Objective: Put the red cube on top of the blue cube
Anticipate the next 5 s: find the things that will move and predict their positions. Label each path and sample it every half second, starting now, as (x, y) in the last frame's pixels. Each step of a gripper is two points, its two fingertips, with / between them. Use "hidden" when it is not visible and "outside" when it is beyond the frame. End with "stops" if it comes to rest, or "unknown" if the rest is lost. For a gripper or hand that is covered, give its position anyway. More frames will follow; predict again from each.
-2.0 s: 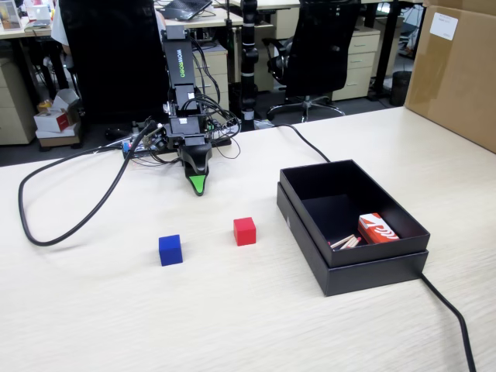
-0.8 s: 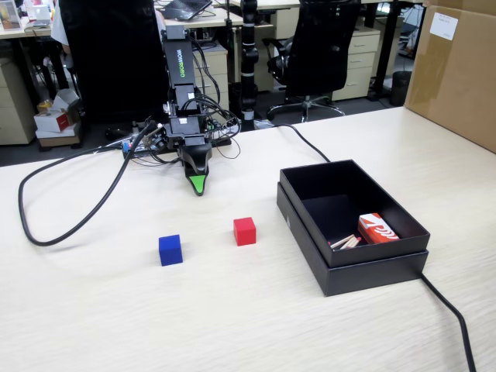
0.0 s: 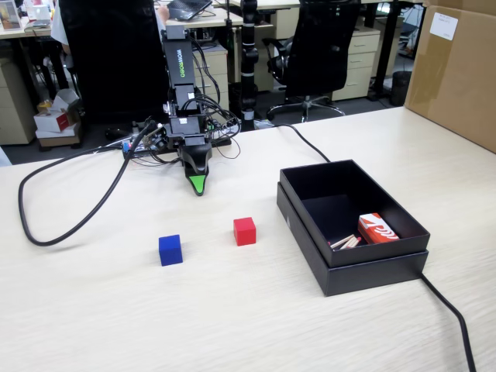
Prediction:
red cube: (245, 232) (245, 232) (245, 232) (245, 232) (245, 232) (245, 232) (245, 232) (242, 229) (234, 213) (217, 205) (187, 208)
black robot gripper: (200, 195)/(199, 194) (200, 195)/(199, 194) (209, 181)/(204, 184) (224, 190)/(218, 190) (242, 214)/(239, 205) (253, 242)/(248, 226) (250, 251)/(247, 233) (246, 246)/(244, 231) (235, 229)/(234, 215) (216, 220)/(217, 207) (184, 225)/(186, 210)

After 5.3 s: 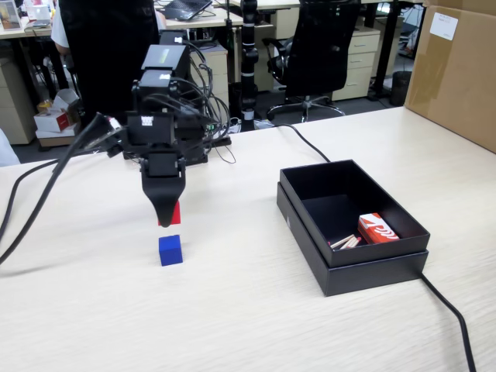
red cube: (168, 211) (167, 220) (167, 226) (168, 229) (168, 231) (167, 232) (168, 234) stops
black robot gripper: (165, 227)/(168, 212) (163, 236)/(167, 222) (164, 242)/(167, 227) (165, 245)/(167, 230) (165, 246)/(167, 231) (164, 246)/(167, 230) (177, 217)/(178, 211) (190, 187)/(189, 191) (200, 164)/(199, 176) (205, 173)/(203, 188) (208, 188)/(207, 193)

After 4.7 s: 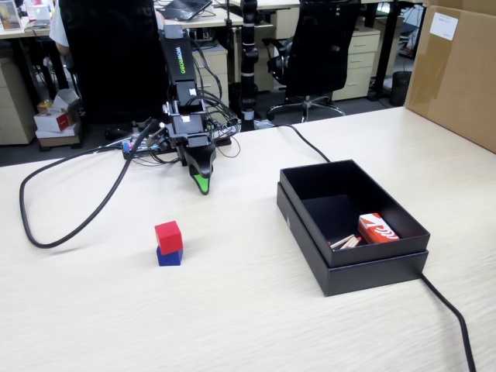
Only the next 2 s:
black robot gripper: (207, 177)/(205, 194) (209, 195)/(208, 193) stops

